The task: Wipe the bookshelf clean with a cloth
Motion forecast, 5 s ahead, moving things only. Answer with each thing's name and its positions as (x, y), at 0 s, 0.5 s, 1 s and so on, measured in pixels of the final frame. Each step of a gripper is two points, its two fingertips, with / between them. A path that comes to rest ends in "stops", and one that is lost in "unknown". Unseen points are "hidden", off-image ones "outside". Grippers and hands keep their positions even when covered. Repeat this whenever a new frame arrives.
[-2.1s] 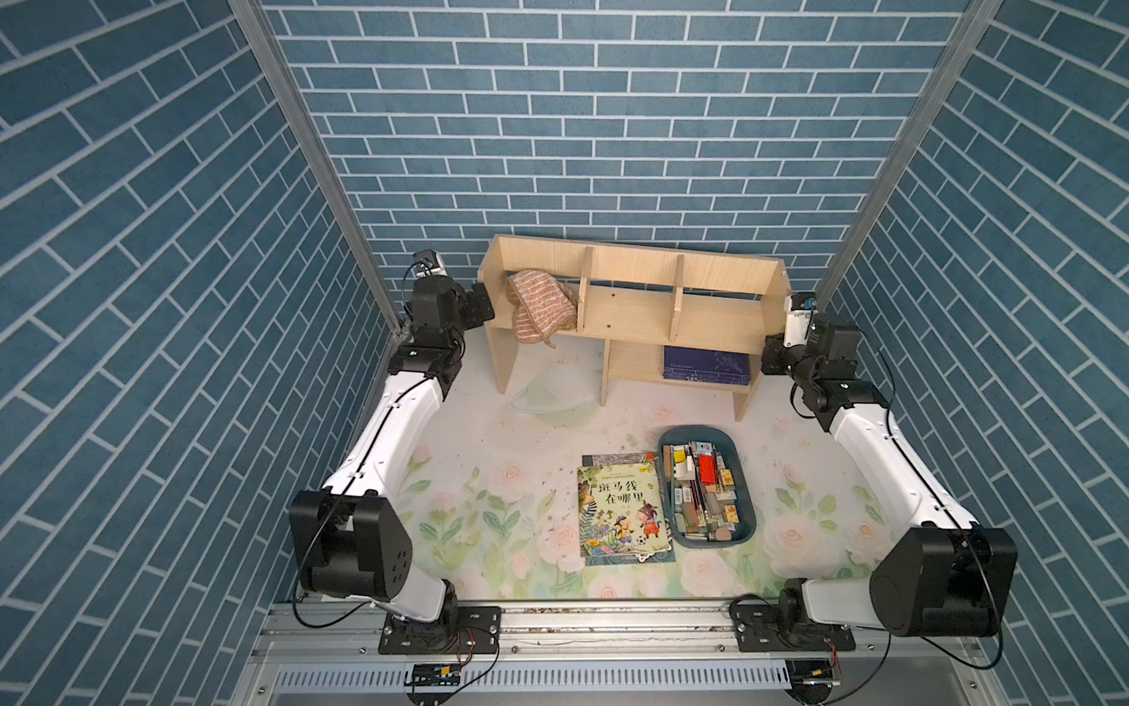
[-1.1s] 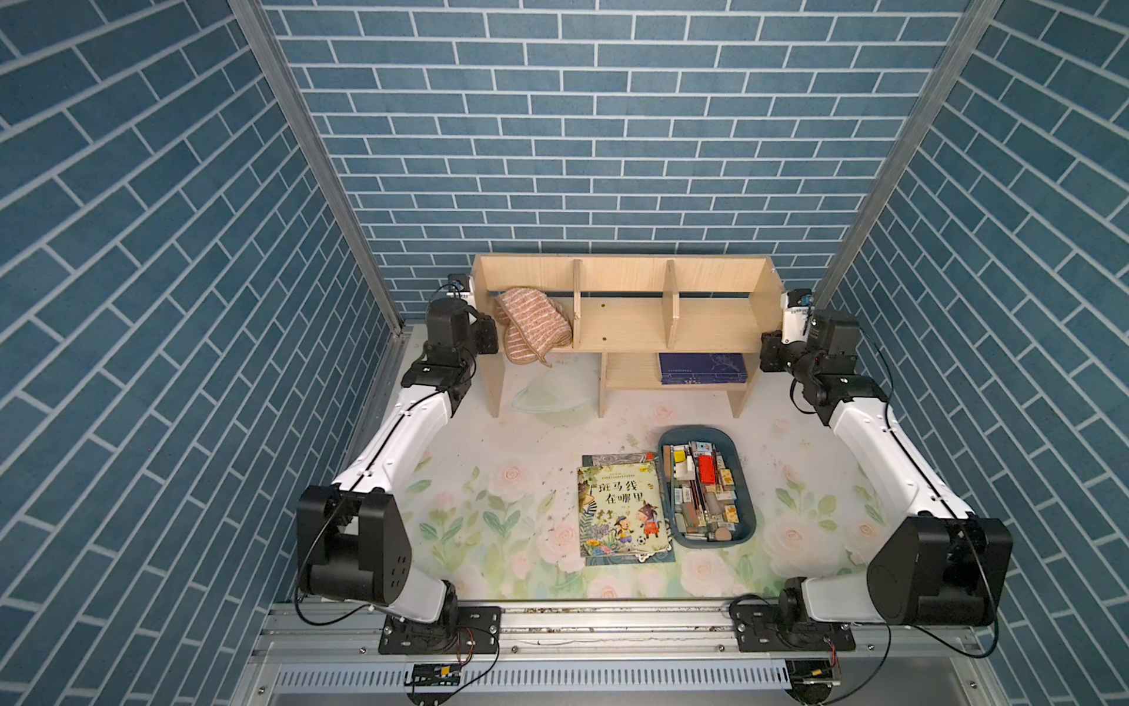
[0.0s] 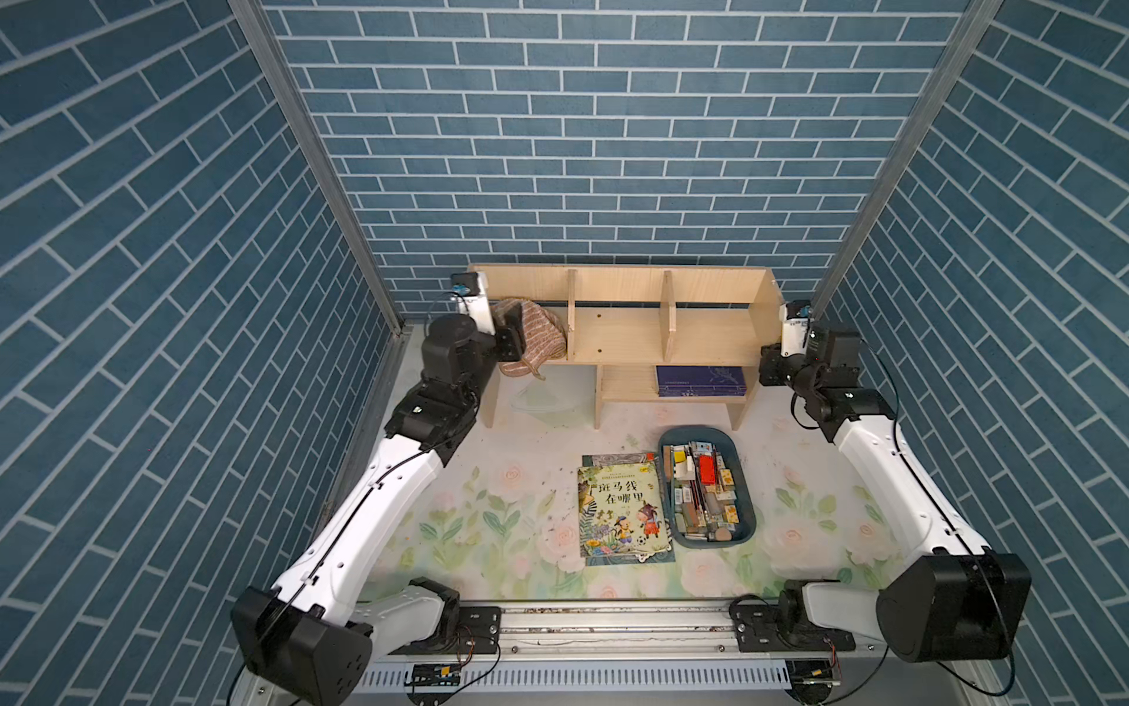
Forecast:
pink striped cloth: (526, 337) (526, 332) (529, 323) (534, 311) (540, 298) (543, 281) (545, 263) (572, 269) (607, 289) (618, 304) (637, 337)
robot's left gripper: (486, 307)/(518, 306) (522, 326)/(547, 327) (529, 306)/(531, 306) (498, 330)/(501, 329) (542, 284)/(545, 284) (471, 265)/(474, 265) (521, 300)/(524, 299) (584, 233)/(587, 233) (578, 282)/(581, 282) (619, 287)/(621, 288) (628, 324)/(630, 325)

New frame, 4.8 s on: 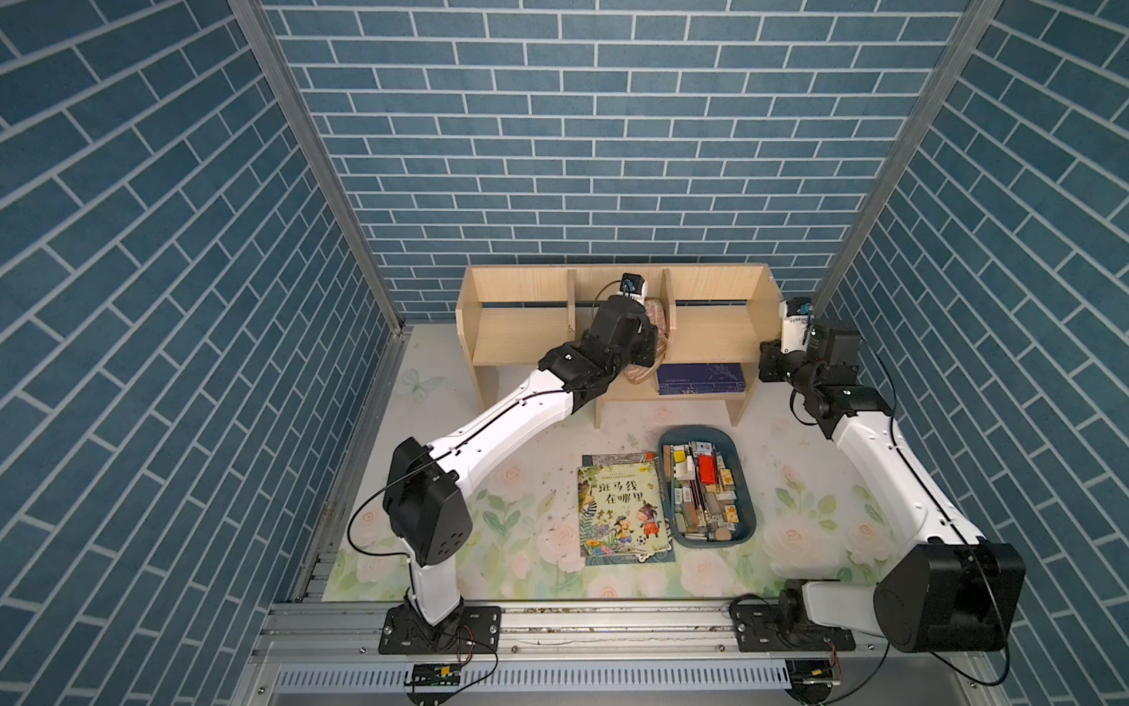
pink striped cloth: (642, 337) (630, 337) (631, 334) (633, 330) (642, 300) (647, 318) (741, 274) (709, 313) (711, 315) (701, 319) (716, 305)
robot's left gripper: (641, 324)/(644, 325) (625, 320)/(628, 320) (616, 317)/(619, 317) (620, 309)/(622, 309) (628, 288)/(631, 289) (608, 294)/(632, 304) (438, 285)/(484, 272) (440, 327)/(475, 316) (462, 316)/(476, 313) stops
robot's right gripper: (760, 346)/(767, 345) (740, 343)/(779, 346) (761, 339)/(808, 344) (760, 336)/(799, 342) (642, 314)/(664, 301) (636, 321)/(638, 320) (740, 276)/(742, 276) (712, 319)/(746, 326) (707, 316)/(738, 322) (692, 320)/(696, 320) (729, 313)/(732, 314)

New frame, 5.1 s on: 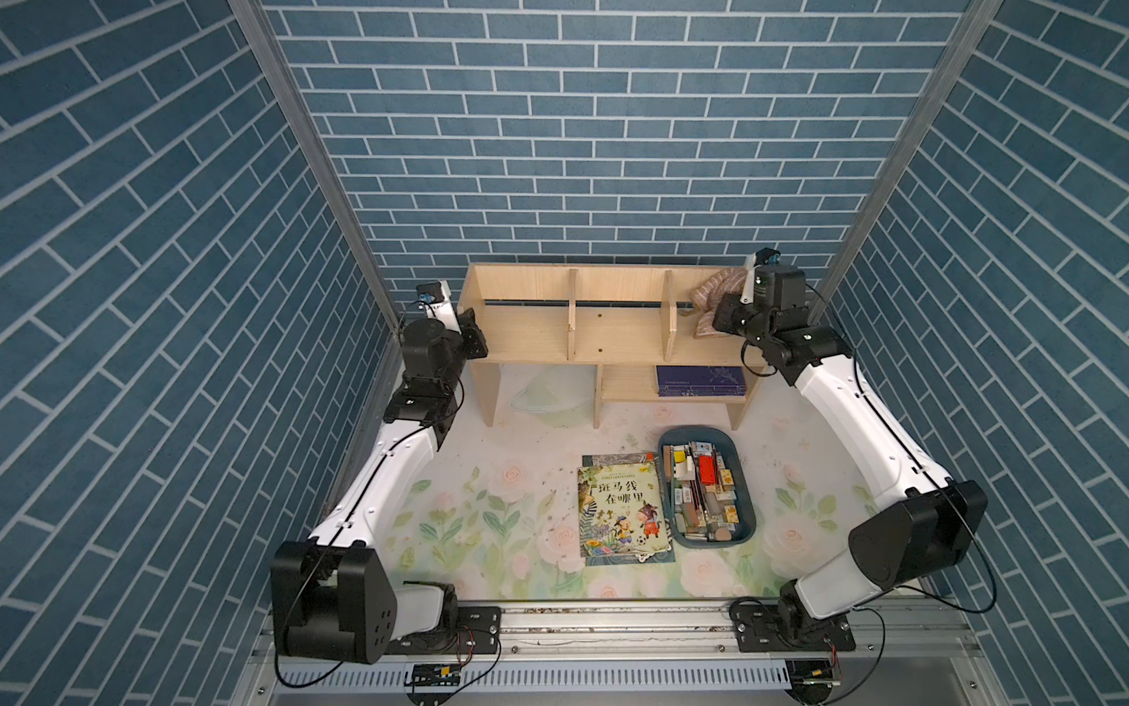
pink striped cloth: (720, 302) (712, 292) (705, 281) (707, 284) (714, 296) (722, 308) (718, 317) (706, 325) (720, 295) (676, 259) (731, 271)
robot's right gripper: (722, 304)/(725, 305) (697, 334)/(699, 335) (726, 291)/(729, 292) (689, 280)/(692, 280) (737, 313)/(740, 313) (721, 337)/(724, 338) (719, 281)/(722, 282) (699, 320)/(702, 320) (743, 283)/(746, 284) (672, 258)/(675, 258) (751, 268)/(754, 269)

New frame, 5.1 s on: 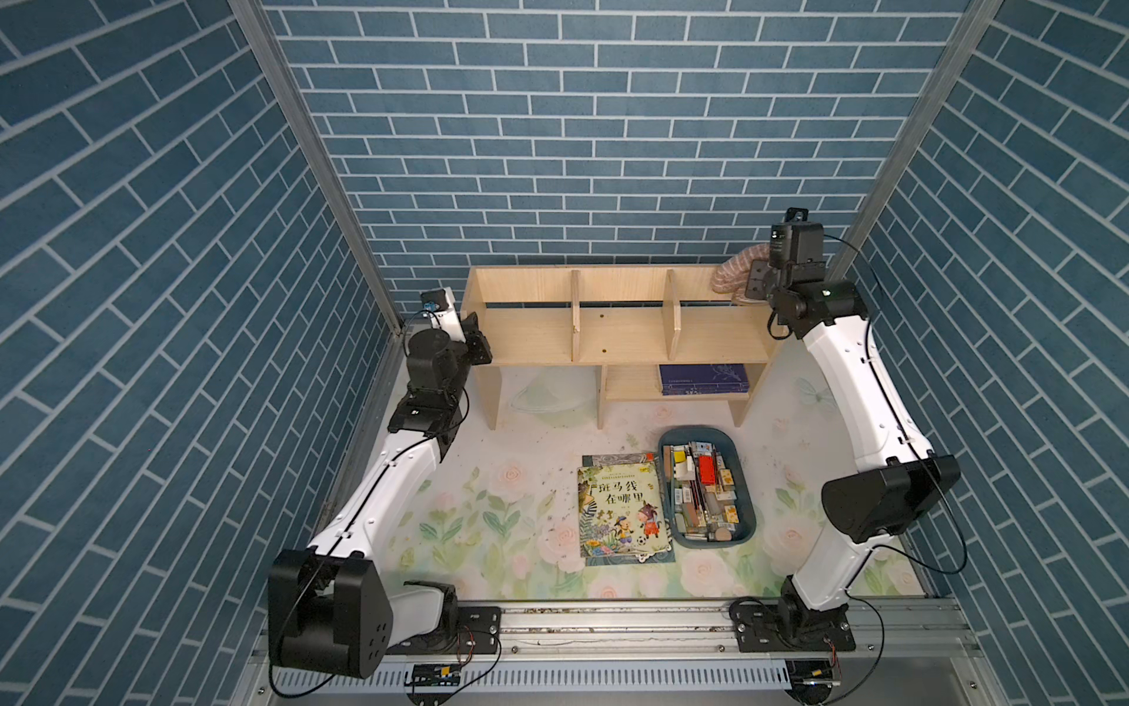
pink striped cloth: (743, 274) (732, 295) (713, 331) (699, 358) (637, 405) (575, 453) (567, 471) (572, 481) (577, 489) stops
robot's left gripper: (469, 317)/(478, 316) (469, 317)/(478, 316) (469, 317)/(478, 316) (467, 319)/(481, 317) (449, 332)/(497, 323) (396, 356)/(450, 336) (394, 378)/(443, 354) (371, 388)/(419, 360) (397, 449)/(440, 427) (419, 429)/(464, 416) (421, 421)/(466, 409)
robot's right gripper: (771, 272)/(774, 272) (738, 274)/(741, 274) (720, 341)/(723, 341) (752, 329)/(755, 329) (616, 412)/(619, 411) (563, 447)/(566, 446) (574, 435)/(618, 418) (722, 383)/(776, 394) (818, 455)/(867, 485) (771, 427)/(818, 442) (756, 414)/(803, 422)

